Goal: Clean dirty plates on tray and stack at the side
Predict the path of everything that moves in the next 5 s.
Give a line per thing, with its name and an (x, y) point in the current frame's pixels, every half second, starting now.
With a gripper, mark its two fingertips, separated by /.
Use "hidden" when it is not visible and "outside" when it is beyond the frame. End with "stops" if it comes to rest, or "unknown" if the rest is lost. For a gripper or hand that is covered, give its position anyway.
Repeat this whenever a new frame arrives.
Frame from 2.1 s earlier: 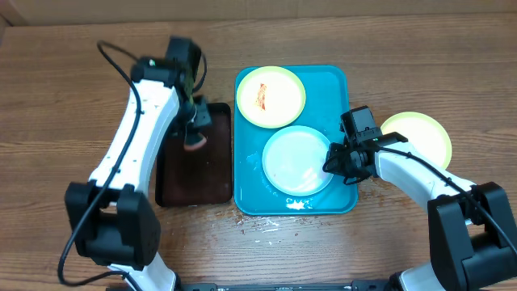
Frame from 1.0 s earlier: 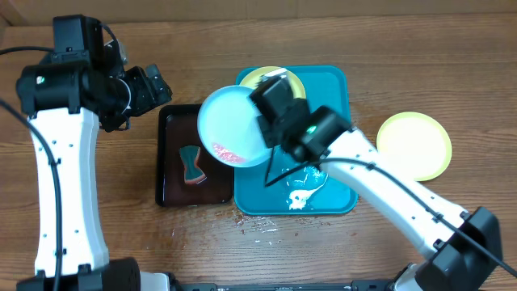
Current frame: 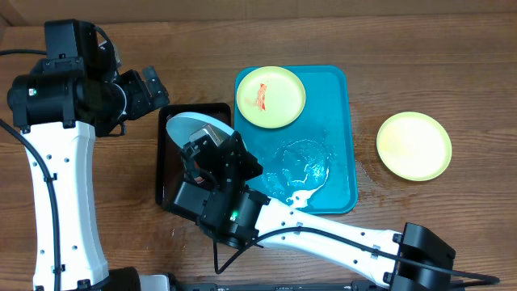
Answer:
light blue plate: (206, 139) (209, 138) (212, 136) (274, 134) (338, 139) (402, 144) (414, 145) stops
yellow plate: (271, 97) (271, 97) (271, 97) (271, 97) (271, 97) (271, 97) (271, 97) (274, 102) (288, 129) (292, 155) (292, 155)
robot's left gripper: (124, 115)/(165, 93) (124, 115)/(165, 93) (124, 115)/(165, 93) (123, 115)/(165, 93) (123, 115)/(165, 93) (123, 115)/(165, 93) (123, 115)/(165, 93) (123, 115)/(165, 93) (124, 115)/(165, 93) (138, 117)/(182, 102) (166, 141)/(194, 134)
robot's right gripper: (242, 134)/(242, 134) (242, 134)/(242, 134) (250, 135)/(250, 135) (352, 108)/(352, 108) (430, 163)/(430, 163) (404, 121)/(419, 130) (316, 85)/(334, 85) (302, 96)/(316, 95) (327, 131)/(327, 131) (323, 162)/(329, 163) (332, 143)/(341, 144)

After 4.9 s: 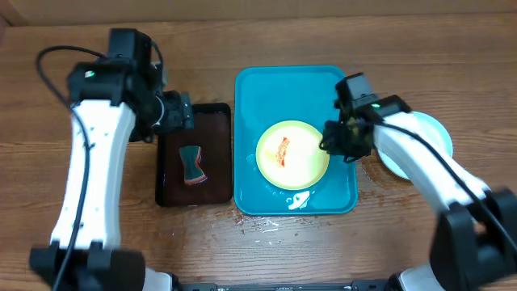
green and red sponge: (192, 165) (193, 166) (192, 162) (185, 141) (185, 138) (193, 150) (195, 158) (215, 116) (281, 142) (266, 151) (296, 140)
robot's left gripper: (157, 132)/(191, 124) (187, 161)/(198, 158) (193, 163)/(193, 163) (179, 131)/(179, 131) (181, 131)/(181, 131) (193, 145)/(193, 145) (193, 154)/(194, 154) (213, 109)/(213, 109) (281, 138)/(281, 138) (260, 146)/(260, 146) (295, 135)/(295, 134)
robot's right gripper: (329, 146)/(337, 147) (335, 151)/(345, 152) (348, 141)/(360, 144) (336, 150)/(351, 152) (323, 159)/(337, 159) (325, 138)/(339, 137) (320, 149)/(328, 148) (324, 149)/(324, 149) stops

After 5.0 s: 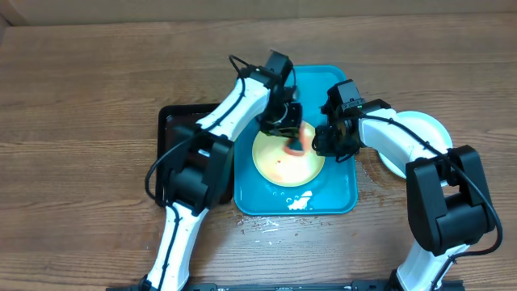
yellow plate: (288, 152) (288, 152) (288, 152) (288, 151) (288, 151) (288, 151) (288, 151) (277, 145) (266, 139) (222, 117) (209, 113)
green and red sponge: (296, 140) (301, 158) (281, 151) (271, 147) (298, 155) (267, 158) (212, 131) (202, 141) (191, 152) stops
robot's left gripper: (295, 135)/(295, 134) (301, 156)/(301, 156) (256, 148)/(256, 148) (282, 139)/(282, 139) (301, 153)/(301, 153) (261, 156)/(262, 156) (207, 124)/(207, 124) (181, 154)/(199, 149) (124, 115)/(163, 94) (103, 113)/(145, 88) (103, 114)/(145, 89)
robot's right gripper: (323, 151)/(324, 151) (323, 151)/(324, 151) (323, 151)/(323, 151) (323, 151)/(323, 151) (323, 151)/(323, 151) (323, 151)/(323, 151) (323, 152)/(323, 152) (326, 156)/(326, 156) (299, 126)/(299, 126) (252, 111)/(252, 111) (245, 114)/(245, 114)

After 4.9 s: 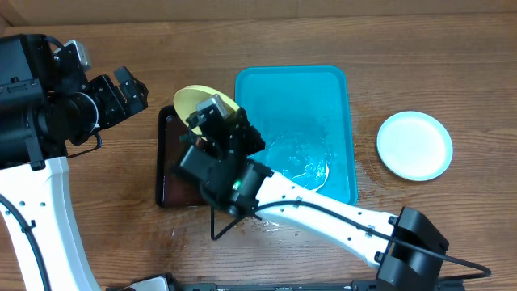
yellow plate: (209, 112) (209, 116) (240, 112) (346, 106) (407, 122) (413, 146) stops
robot's right gripper: (247, 111)/(247, 111) (243, 116)/(243, 116) (273, 105)/(273, 105) (408, 97)/(408, 97) (435, 165)/(442, 173) (419, 131)/(436, 147) (358, 148)/(393, 150) (380, 158)/(429, 138) (366, 177)/(410, 165) (356, 174)/(397, 159) (356, 175)/(397, 159)

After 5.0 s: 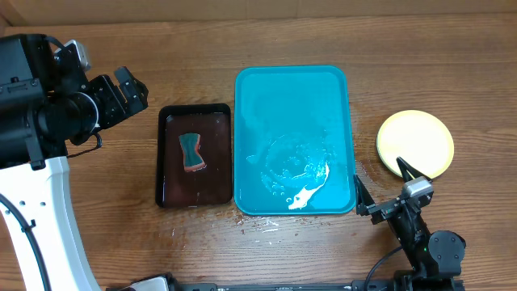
robot's left gripper: (103, 114)/(145, 89) (114, 107)/(167, 93) (130, 157)/(176, 150) (149, 175)/(188, 171) (153, 172)/(191, 170) stops

